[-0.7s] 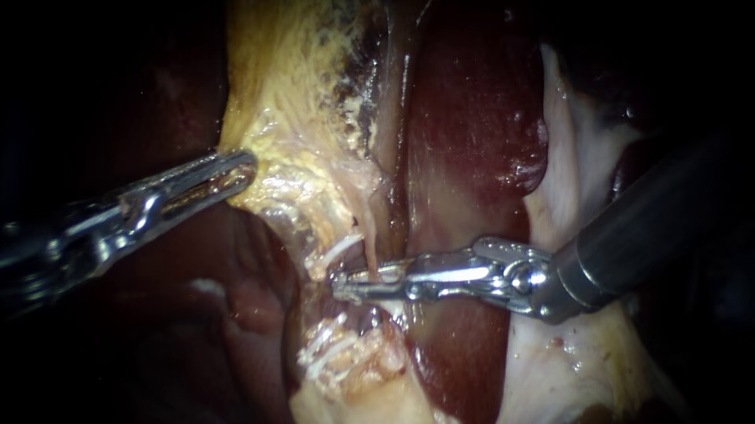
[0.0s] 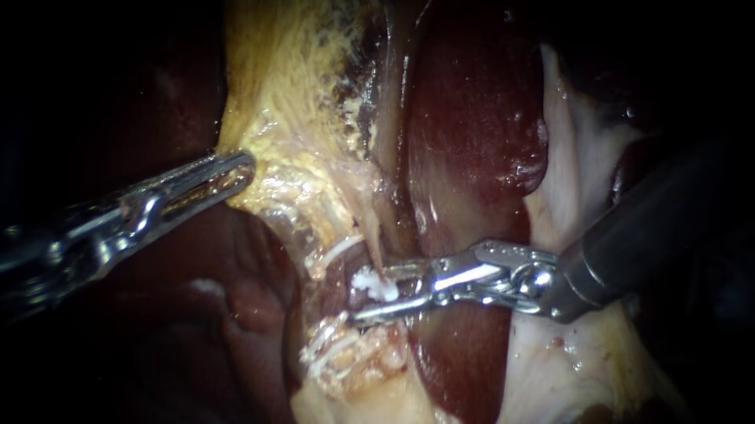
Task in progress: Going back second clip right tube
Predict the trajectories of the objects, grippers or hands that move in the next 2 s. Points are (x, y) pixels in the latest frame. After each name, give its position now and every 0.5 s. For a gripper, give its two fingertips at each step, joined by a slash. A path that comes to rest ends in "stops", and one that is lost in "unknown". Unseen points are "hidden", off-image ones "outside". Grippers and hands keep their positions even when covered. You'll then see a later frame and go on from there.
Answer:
right gripper: (353, 272)/(350, 319) (351, 274)/(347, 324) (342, 279)/(337, 331) (352, 262)/(351, 313) (401, 237)/(403, 299)

